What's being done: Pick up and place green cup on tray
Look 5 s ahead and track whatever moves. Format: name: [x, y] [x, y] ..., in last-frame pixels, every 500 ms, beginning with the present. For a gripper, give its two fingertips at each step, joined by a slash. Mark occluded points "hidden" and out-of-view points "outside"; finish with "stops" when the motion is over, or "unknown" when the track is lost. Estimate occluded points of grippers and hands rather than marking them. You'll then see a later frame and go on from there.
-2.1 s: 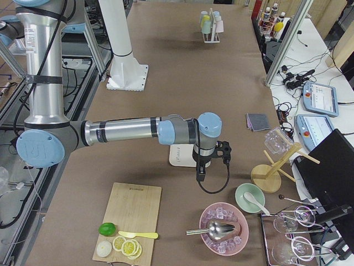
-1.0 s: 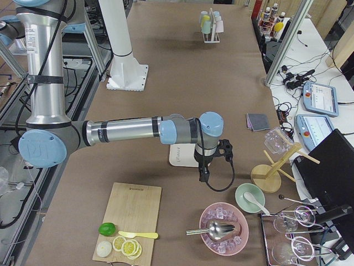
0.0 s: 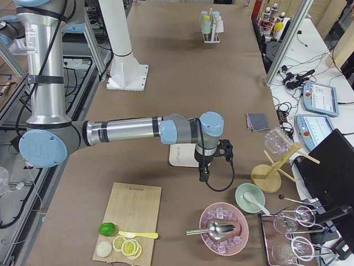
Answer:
cream rectangular tray: [190, 143] [190, 143] [190, 143] [190, 143] [190, 143] [190, 143] [190, 143] [190, 143] [190, 143] [190, 137] [190, 131]
robot's left gripper: outside/[194, 0] outside/[195, 1] outside/[196, 4] [197, 3]/[193, 9] [197, 5]/[191, 13] [200, 10]/[191, 18] [206, 13]/[197, 19] [211, 14]/[201, 18] [208, 19]/[199, 18] [206, 25]/[198, 21] [206, 31]/[199, 27]
robot's right gripper: [199, 162]/[202, 180] [200, 161]/[201, 179] [202, 162]/[203, 180] [205, 162]/[204, 180] [205, 162]/[204, 180] [205, 154]/[203, 170] [200, 151]/[198, 166] [197, 158]/[195, 174] [194, 159]/[193, 174] [192, 164]/[192, 170] [193, 163]/[193, 163]

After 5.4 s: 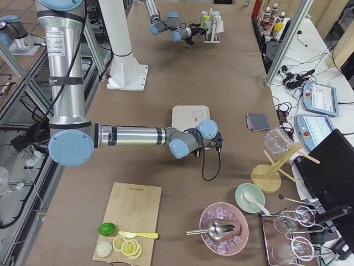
green cup: [206, 27] [206, 27] [206, 27] [206, 27] [206, 27] [207, 27] [207, 26] [207, 22] [207, 18] [207, 14] [209, 13]
cream rectangular tray: [190, 127] [191, 108] [192, 89] [191, 79] [187, 79] [185, 78] stops
robot's left gripper: [206, 32]/[199, 28] [207, 33]/[200, 29] [207, 34]/[200, 29] [208, 34]/[201, 30] [208, 35]/[201, 30] [208, 35]/[202, 31] [208, 34]/[203, 31] [207, 33]/[203, 29] [207, 29]/[202, 25] [207, 22]/[203, 20] [210, 20]/[205, 18]
robot's right gripper: [194, 150]/[194, 151] [201, 124]/[201, 125] [201, 100]/[201, 101] [191, 94]/[191, 94] [188, 93]/[188, 93] [188, 92]/[188, 92] [186, 91]/[186, 92] [187, 91]/[187, 94] [198, 100]/[198, 112] [200, 135]/[201, 150] [195, 166]/[198, 184]

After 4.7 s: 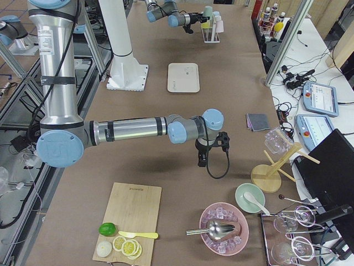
green cup: [207, 13] [210, 14] [213, 14] [214, 20] [211, 30] [201, 41] [193, 51] [190, 57] [187, 63] [185, 65] [184, 67]
robot's left gripper: [208, 21]/[203, 19] [211, 19]/[207, 18] [214, 19]/[209, 20] [215, 24]/[211, 27] [213, 32]/[209, 38] [204, 45]/[198, 51] [194, 52]/[186, 56] [190, 60]/[182, 62] [189, 65]/[181, 66] [187, 67]/[179, 69] [186, 68]/[179, 70]
robot's right gripper: [198, 148]/[200, 164] [194, 173]/[198, 192] [193, 180]/[197, 200] [192, 180]/[196, 200] [190, 181]/[194, 201] stops

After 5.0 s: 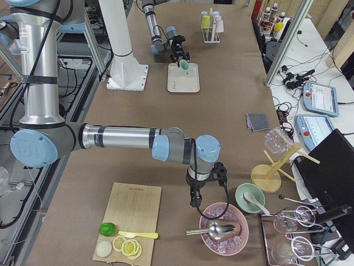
robot's left gripper: [186, 68]/[179, 70] [186, 70]/[179, 71] [187, 71]/[179, 73] [188, 70]/[177, 72] [188, 69]/[177, 72] [195, 69]/[185, 72] [207, 66]/[197, 73] [220, 51]/[212, 59] [221, 37]/[214, 47] [219, 25]/[211, 34] [217, 6]/[212, 13]
robot's right gripper: [190, 184]/[193, 204] [190, 183]/[193, 203] [190, 183]/[194, 203] [191, 182]/[194, 202] [191, 181]/[195, 201] [192, 181]/[196, 201] [192, 181]/[196, 201] [193, 181]/[197, 201] [193, 179]/[198, 198] [194, 176]/[199, 196] [194, 174]/[199, 193]

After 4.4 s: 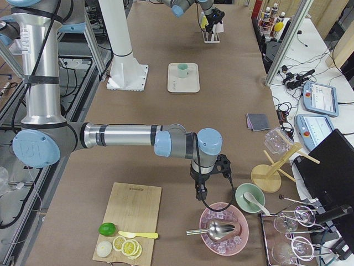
robot's left gripper: [219, 28]/[211, 37] [218, 10]/[213, 17] outside/[205, 4] outside outside stops
robot's right gripper: [194, 177]/[198, 197] [194, 174]/[199, 194] [195, 173]/[200, 193] [195, 173]/[199, 193] [195, 173]/[200, 192] stops

